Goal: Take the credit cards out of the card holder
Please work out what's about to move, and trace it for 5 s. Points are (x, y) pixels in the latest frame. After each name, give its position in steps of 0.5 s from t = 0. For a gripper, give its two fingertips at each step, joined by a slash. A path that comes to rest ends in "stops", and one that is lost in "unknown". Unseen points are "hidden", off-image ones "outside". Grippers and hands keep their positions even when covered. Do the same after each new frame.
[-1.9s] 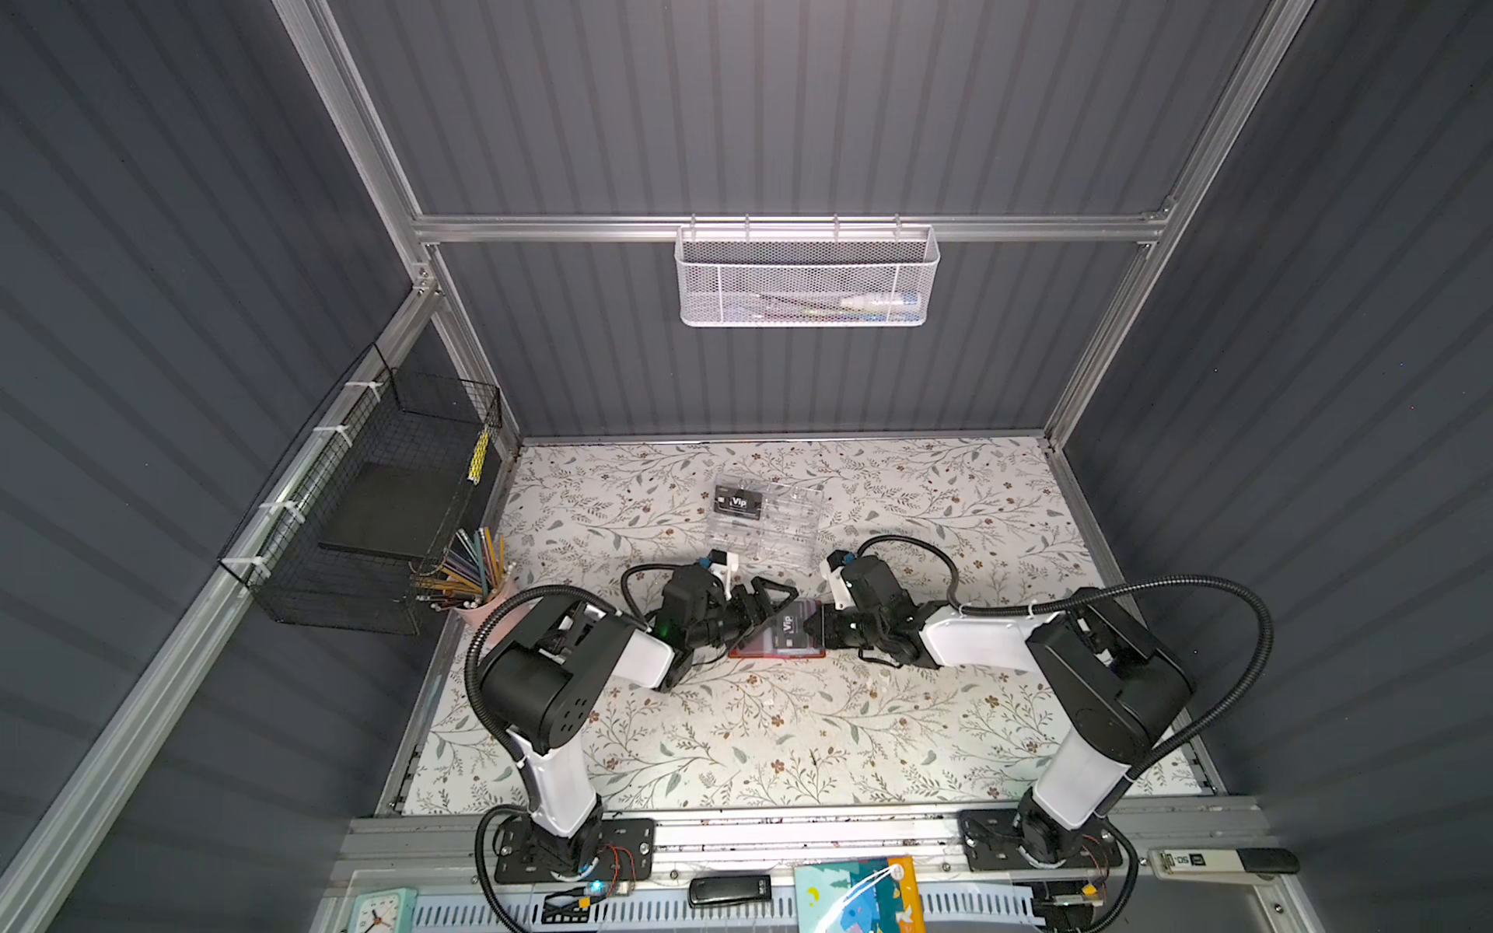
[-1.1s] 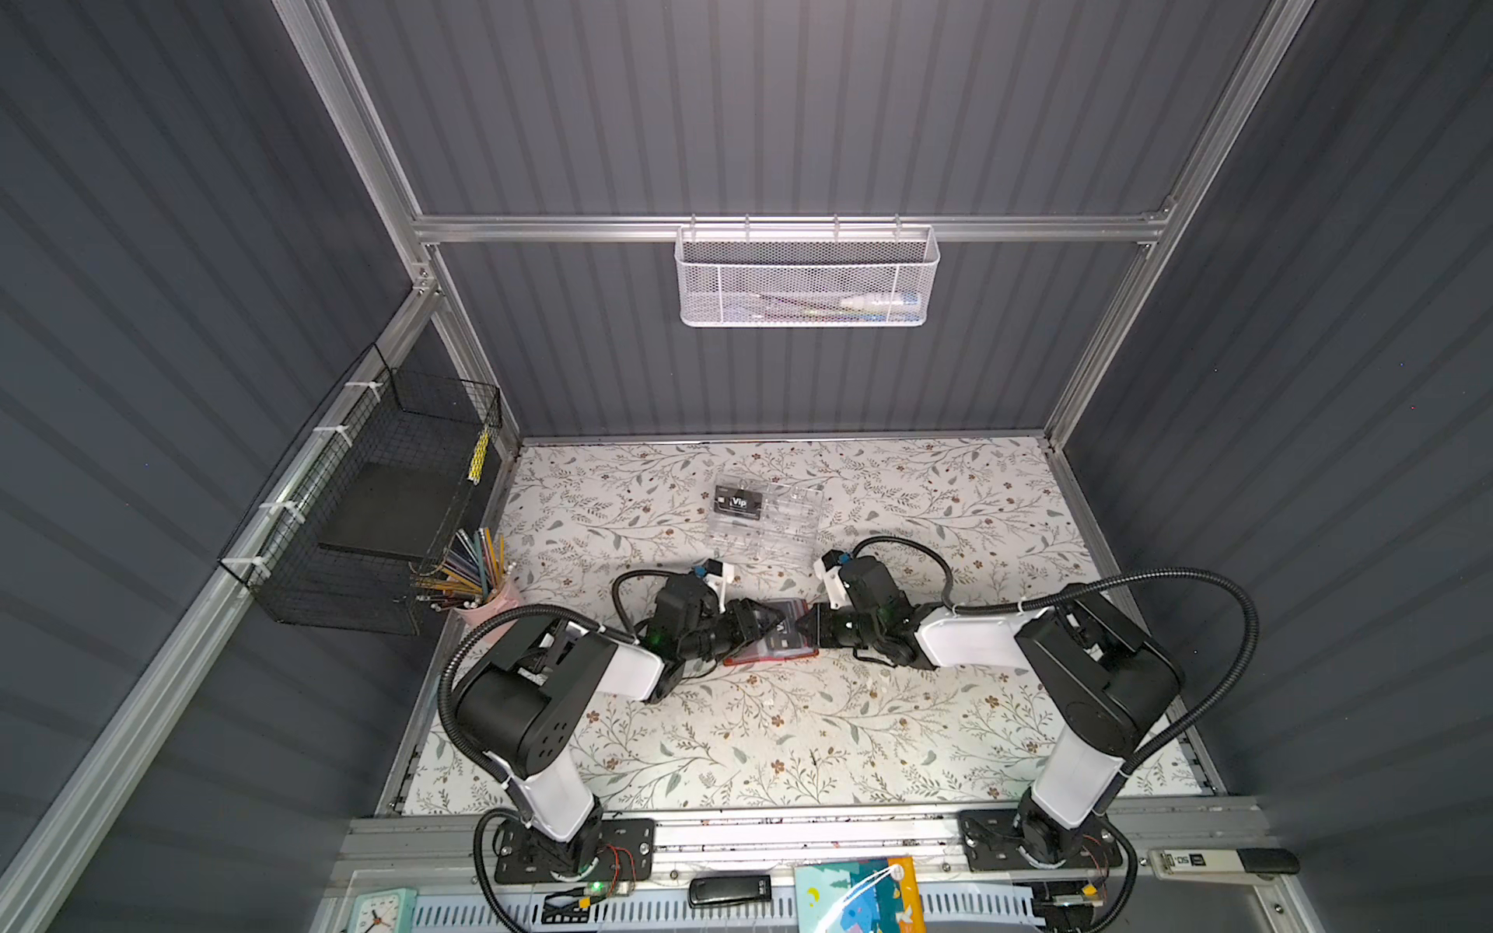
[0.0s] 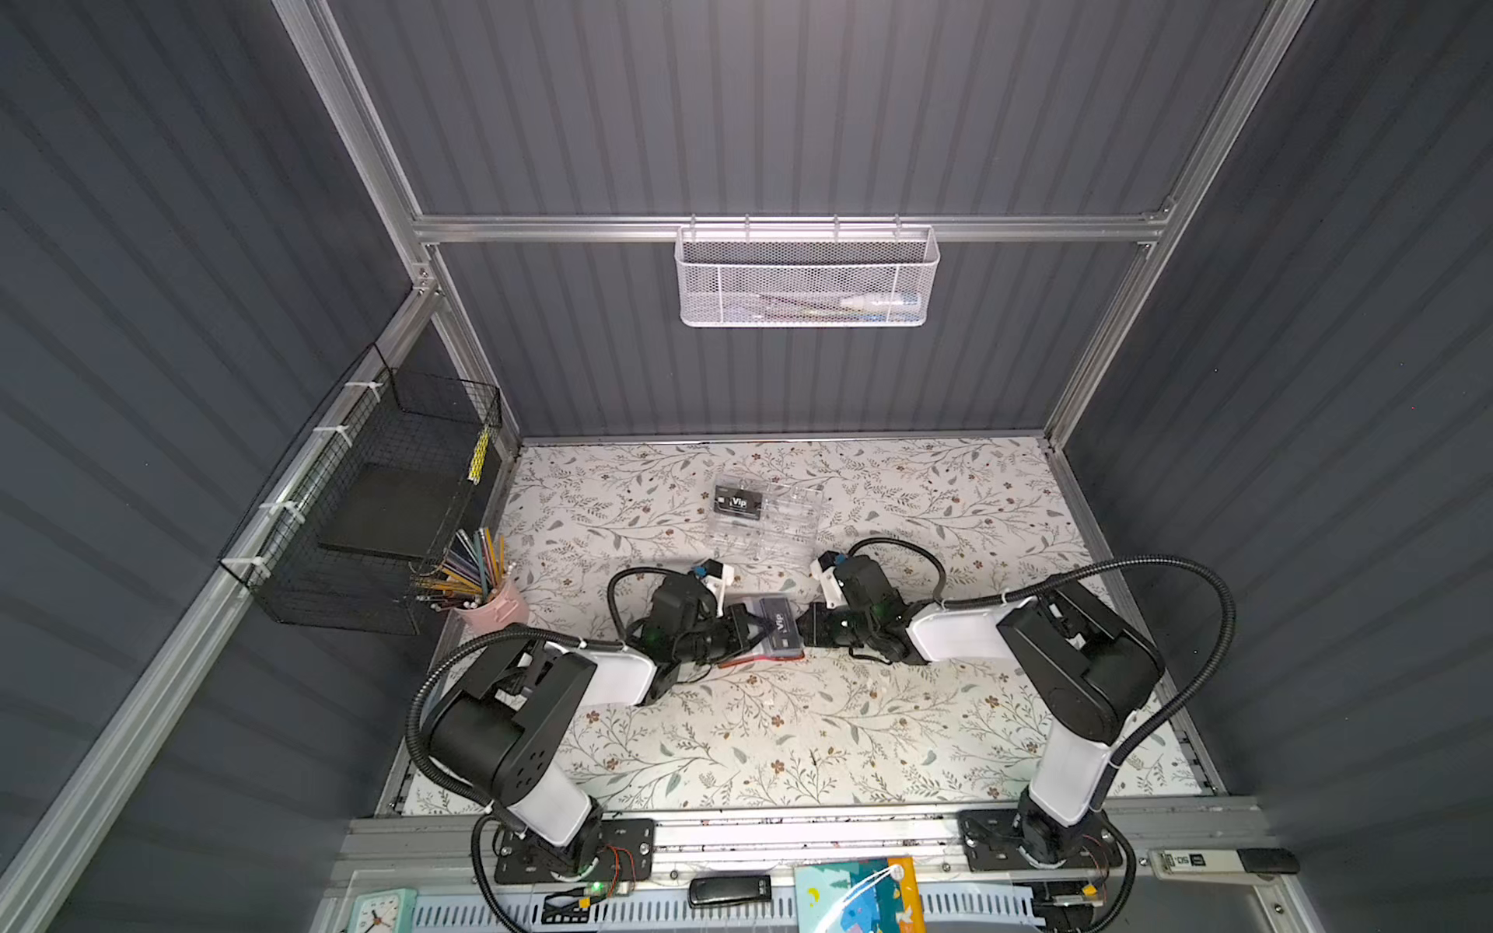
black credit card: (779, 627) (776, 628) (775, 630) (775, 630) (775, 630) (772, 628) (766, 627) (755, 623) (742, 612) (738, 565) (741, 502)
robot's left gripper: (773, 627)/(774, 627) (766, 632)/(767, 632) (764, 633)/(764, 633) (763, 633)/(764, 633) (763, 633)/(764, 632) (761, 632)/(762, 632) (756, 630)/(757, 630) (748, 629)/(749, 629) (736, 627)/(736, 627) (731, 572)/(731, 572) (732, 495)/(733, 496)
robot's right gripper: (791, 623)/(791, 623) (795, 628)/(798, 628) (802, 622)/(814, 621) (812, 623)/(831, 622) (804, 622)/(821, 621) (814, 616)/(815, 615) (814, 612)/(815, 612) (819, 613)/(821, 613) (815, 615)/(824, 614) (800, 596)/(843, 590) (818, 563)/(863, 562)

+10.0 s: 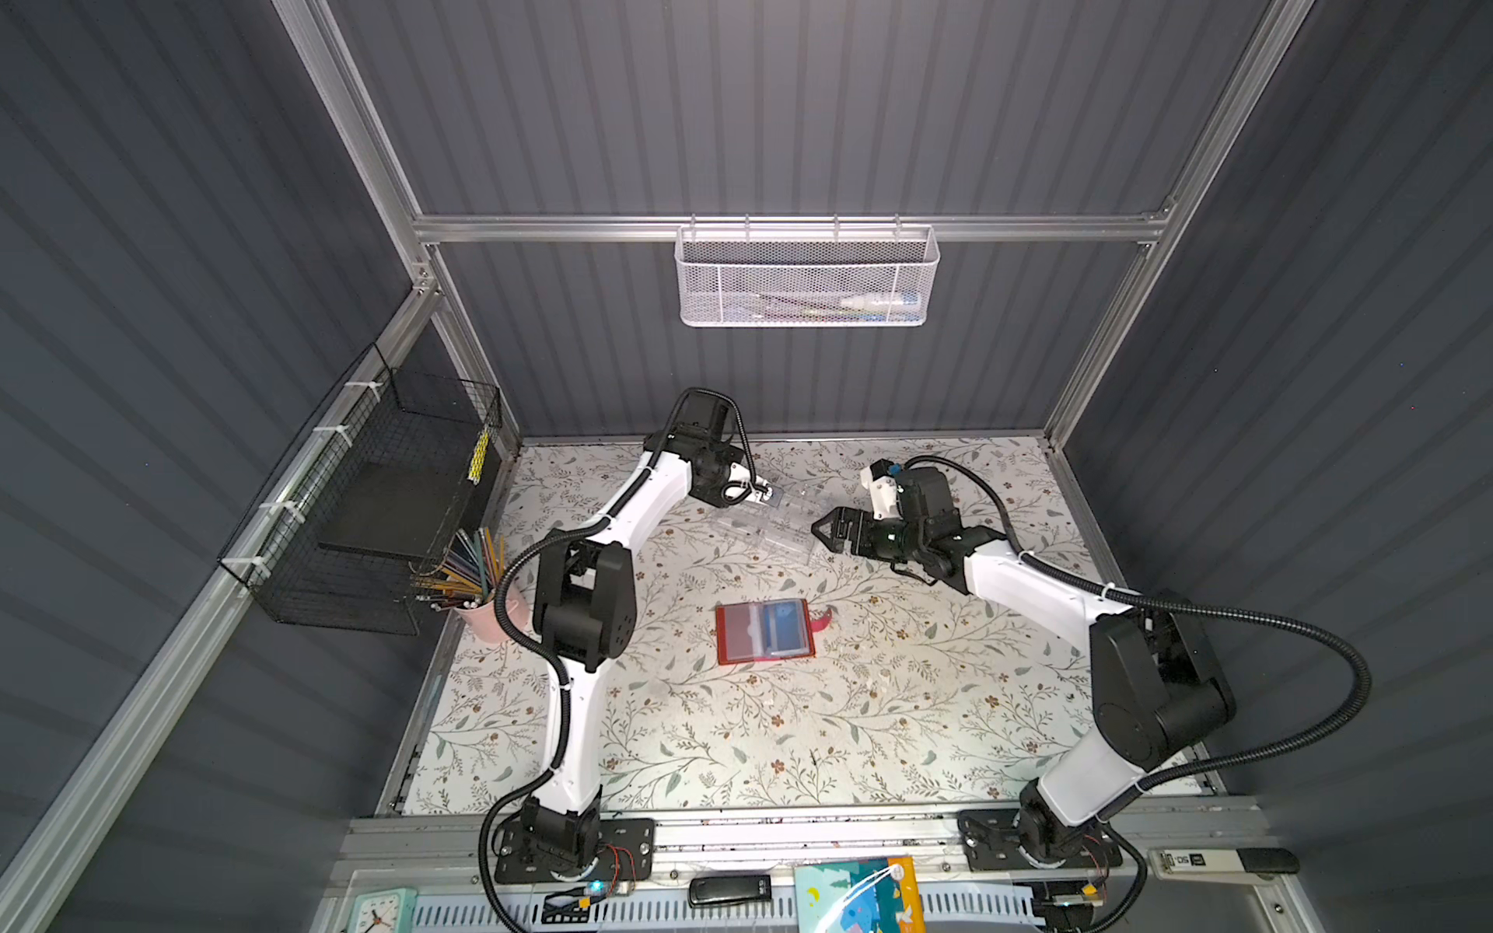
robot's left gripper: (737, 481)/(737, 482) (742, 487)/(741, 489) (752, 472)/(738, 502) (754, 455)/(735, 502) (747, 465)/(728, 511) (745, 468)/(726, 514) (755, 490)/(729, 532) (759, 470)/(743, 520) (706, 416)/(734, 465) (651, 469)/(704, 474) (642, 515)/(693, 509)
robot's right gripper: (814, 526)/(851, 531) (812, 526)/(848, 530) (811, 524)/(846, 529) (811, 526)/(845, 532) (811, 528)/(846, 534) (811, 528)/(845, 534) (809, 528)/(843, 534) (808, 527)/(842, 534) (794, 513)/(834, 510) (735, 500)/(777, 469) (739, 488)/(777, 455)

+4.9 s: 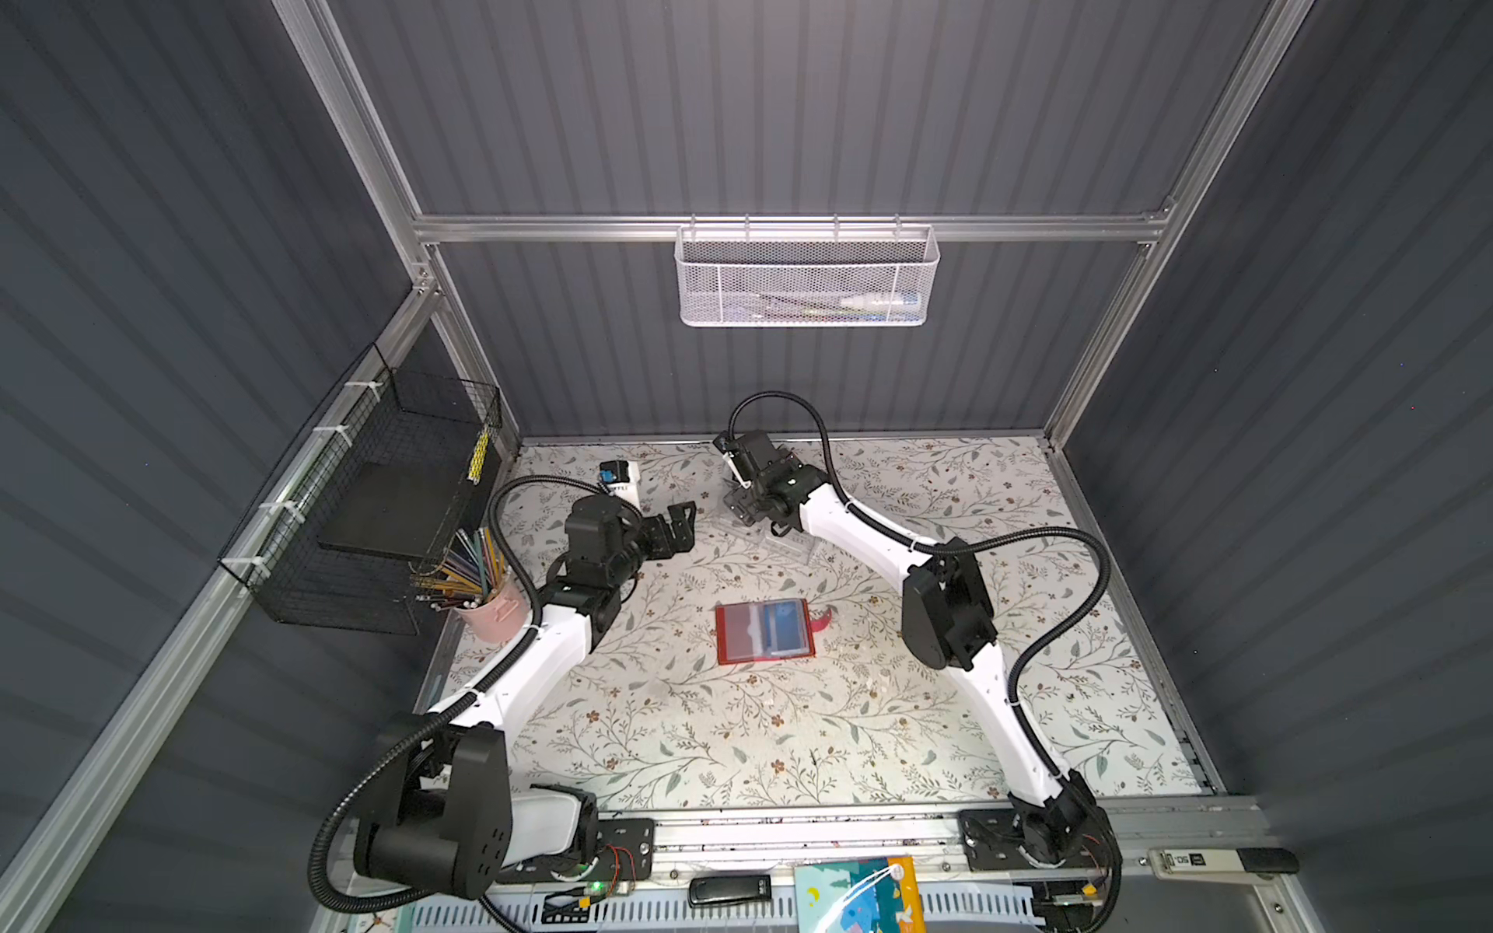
robot's left gripper: (641, 511)/(693, 505) (646, 526)/(695, 519) (647, 528)/(696, 521) (595, 541)/(654, 537) (559, 580)/(615, 572) (578, 573)/(632, 568) stops
robot's right gripper: (738, 493)/(775, 459) (754, 476)/(793, 445) (761, 481)/(802, 452) (815, 479)/(866, 462) (951, 544)/(1008, 551) (991, 553)/(1048, 565) (993, 549)/(1050, 562) (995, 556)/(1051, 569) (987, 547)/(1042, 558) stops

